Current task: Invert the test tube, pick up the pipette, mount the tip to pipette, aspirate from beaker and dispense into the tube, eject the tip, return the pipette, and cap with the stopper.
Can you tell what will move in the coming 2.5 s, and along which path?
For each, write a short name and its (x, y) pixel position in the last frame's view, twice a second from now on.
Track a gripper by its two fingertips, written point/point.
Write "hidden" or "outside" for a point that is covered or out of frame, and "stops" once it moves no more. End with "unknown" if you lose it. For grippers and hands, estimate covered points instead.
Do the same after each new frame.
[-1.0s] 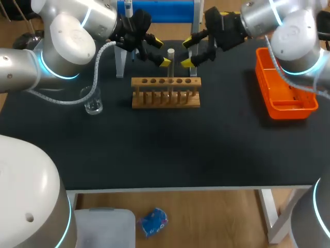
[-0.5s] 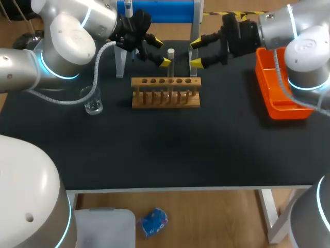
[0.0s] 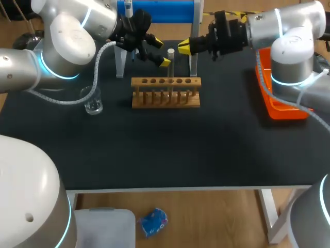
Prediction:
robot's right gripper: (177, 50)/(177, 48) (169, 48)/(169, 48) (166, 48)/(166, 48) stops

